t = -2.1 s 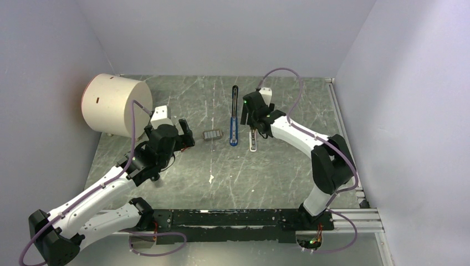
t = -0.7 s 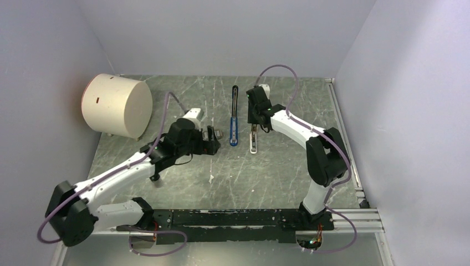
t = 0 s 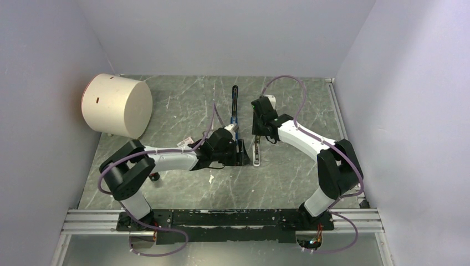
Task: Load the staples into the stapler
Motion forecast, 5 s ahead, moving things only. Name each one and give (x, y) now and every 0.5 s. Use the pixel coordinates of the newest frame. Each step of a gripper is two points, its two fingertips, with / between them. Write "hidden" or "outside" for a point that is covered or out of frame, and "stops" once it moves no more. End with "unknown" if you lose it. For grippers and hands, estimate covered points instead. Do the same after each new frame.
small beige stapler: (257, 146) (257, 146) (257, 146) (257, 146) (257, 146) (258, 148) (258, 150) (257, 153) stops
robot's left gripper: (240, 163)/(251, 163) (241, 164)/(251, 163) (245, 164)/(250, 164) (252, 165)/(254, 165) (253, 164)/(255, 164) (253, 165)/(255, 164) (253, 165)/(255, 164) (252, 165)/(254, 164) (248, 166)/(251, 166) (243, 167)/(247, 166) (238, 167)/(243, 166)
robot's right gripper: (255, 130)/(261, 130) (252, 128)/(261, 129) (254, 128)/(259, 128) (254, 129)/(259, 129) (254, 130)/(259, 130) (257, 135)/(261, 135) (255, 141)/(260, 141) (253, 154)/(258, 154) (253, 156)/(257, 156) (252, 158)/(257, 158) (248, 157)/(261, 157)

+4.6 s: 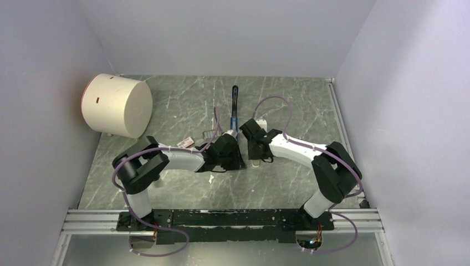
small beige stapler: (256, 154) (255, 156) (255, 156) (257, 152) (265, 138) stops
blue and black stapler: (234, 116) (234, 116) (234, 116) (234, 116) (234, 116) (234, 116) (234, 116) (234, 116) (234, 117) (235, 125) (233, 135)
robot's left gripper: (242, 167)/(246, 167) (236, 167)/(241, 166) (231, 167)/(236, 167) (225, 165)/(230, 164) (221, 161)/(226, 160) (219, 161)/(226, 160) (215, 162)/(226, 160) (215, 162)/(226, 160) (212, 163)/(228, 160) (220, 160)/(227, 159) (225, 160)/(231, 158)
robot's right gripper: (252, 157)/(257, 157) (248, 157)/(261, 156) (249, 162)/(261, 162) (255, 155)/(261, 155) (258, 139)/(270, 139) (247, 105)/(262, 106) (228, 84)/(243, 85) (231, 88)/(237, 88) (230, 88)/(235, 88) (233, 96)/(237, 96) (230, 104)/(235, 104)

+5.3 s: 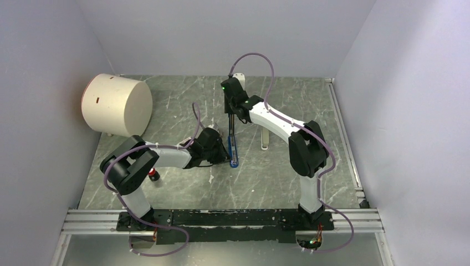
blue and black stapler: (232, 138) (234, 140) (236, 143) (237, 145) (237, 147) (237, 147) hidden hidden (237, 148) stops
robot's left gripper: (229, 159)/(231, 159) (231, 159)/(232, 158) (232, 158)/(234, 157) (233, 157)/(234, 157) (233, 157)/(234, 157) (234, 156)/(235, 156) (234, 156)/(235, 155) (230, 158)/(232, 157) (223, 160)/(225, 160) (217, 160)/(220, 159) (199, 140)/(217, 138)
robot's right gripper: (228, 107)/(233, 107) (229, 110)/(233, 110) (231, 116)/(236, 115) (234, 122)/(238, 122) (235, 129)/(240, 128) (237, 139)/(242, 139) (237, 151)/(242, 151) (236, 159)/(241, 159) (236, 160)/(241, 159) (232, 154)/(246, 152) (238, 132)/(258, 131)

